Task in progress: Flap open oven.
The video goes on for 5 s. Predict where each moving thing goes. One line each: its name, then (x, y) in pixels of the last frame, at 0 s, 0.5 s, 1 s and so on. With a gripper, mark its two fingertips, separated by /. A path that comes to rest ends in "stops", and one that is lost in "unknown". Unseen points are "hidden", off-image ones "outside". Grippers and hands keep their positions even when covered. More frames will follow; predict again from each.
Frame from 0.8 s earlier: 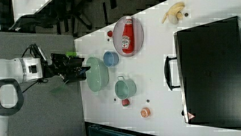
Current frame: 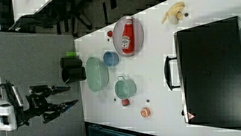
oven door with black handle: (178, 73) (178, 73) (178, 73) (178, 73) (178, 73) (178, 73) (178, 73) (176, 72) (170, 72) stops
black robot gripper: (78, 100)/(70, 88) (91, 95)/(87, 89) (111, 90)/(110, 86) (134, 84)/(136, 82) (157, 79)/(161, 77) (169, 77)/(175, 76) (175, 77)/(178, 76) (173, 75)/(175, 75) (161, 74)/(163, 74) (160, 75)/(162, 75) (161, 77)/(163, 77)

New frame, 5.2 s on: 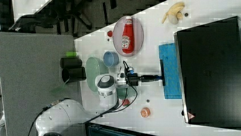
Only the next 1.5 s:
black robot gripper: (162, 78)/(163, 78) (143, 72)/(144, 72) (121, 72)/(119, 70) (96, 76)/(89, 73)

